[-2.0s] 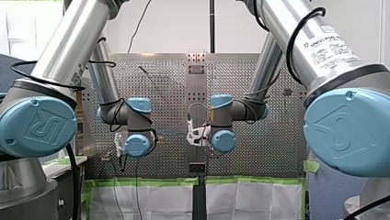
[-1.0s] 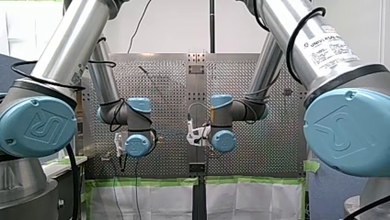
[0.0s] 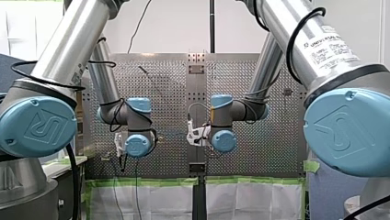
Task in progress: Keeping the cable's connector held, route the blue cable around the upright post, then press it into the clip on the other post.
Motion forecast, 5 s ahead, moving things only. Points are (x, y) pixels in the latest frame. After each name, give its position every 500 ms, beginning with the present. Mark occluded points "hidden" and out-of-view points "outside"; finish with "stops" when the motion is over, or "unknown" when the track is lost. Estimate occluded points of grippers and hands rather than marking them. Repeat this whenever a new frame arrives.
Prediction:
blue cable: (137, 165) (137, 165) (137, 165) (137, 166) (136, 168) (133, 168) (130, 168) (130, 165) (130, 155) (129, 145) (129, 138)
robot's left gripper: (153, 134) (153, 134) (153, 134) (153, 134) (153, 134) (150, 140) (149, 142) (150, 137) (147, 126) (145, 109) (145, 88)
robot's right gripper: (209, 130) (209, 130) (209, 130) (209, 130) (212, 143) (212, 144) (212, 144) (216, 138) (210, 115) (205, 93) (200, 88)

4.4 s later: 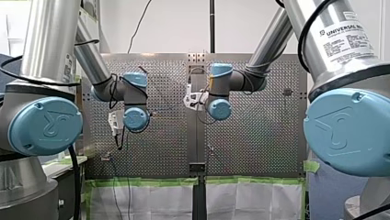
blue cable: (129, 147) (129, 139) (130, 131) (129, 125) (127, 120) (125, 116) (118, 111) (109, 110) (113, 117) (119, 123) (121, 127)
robot's left gripper: (145, 113) (145, 92) (143, 73) (140, 63) (138, 55) (134, 51) (128, 49) (125, 45) (127, 52) (128, 68) (129, 73)
robot's right gripper: (205, 95) (201, 89) (197, 80) (192, 70) (189, 59) (189, 48) (189, 45) (187, 46) (185, 56) (185, 68) (184, 79)

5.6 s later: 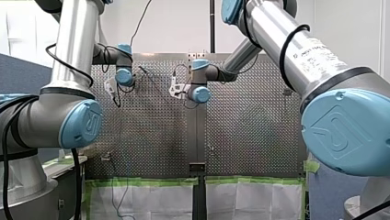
blue cable: (122, 131) (126, 133) (129, 134) (132, 135) (138, 136) (144, 136) (146, 136) (148, 135) (149, 135) (151, 134) (156, 132)
robot's right gripper: (184, 89) (183, 97) (183, 106) (186, 117) (188, 135) (192, 157) (197, 175) (209, 181) (220, 187) (229, 188) (242, 197)

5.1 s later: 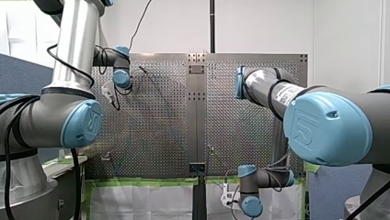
robot's left gripper: (128, 84) (129, 84) (130, 84) (132, 85) (130, 85) (127, 89) (129, 85) (128, 82) (131, 75) (134, 71) (133, 63)
robot's right gripper: (242, 197) (241, 190) (242, 181) (242, 181) (245, 173) stops

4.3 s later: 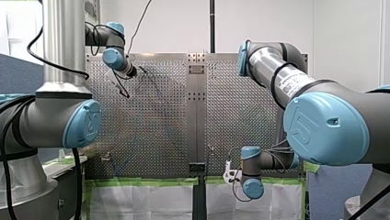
robot's left gripper: (134, 71) (133, 66) (132, 57) (137, 52) (144, 55) (139, 56) (133, 47) (130, 52) (136, 56) (139, 59) (138, 59)

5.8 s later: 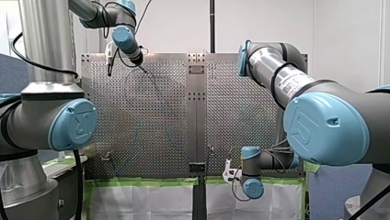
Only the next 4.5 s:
robot's left gripper: (141, 59) (151, 58) (154, 64) (159, 72) (163, 83) (161, 82) (164, 84) (167, 94) (167, 99) (160, 96)

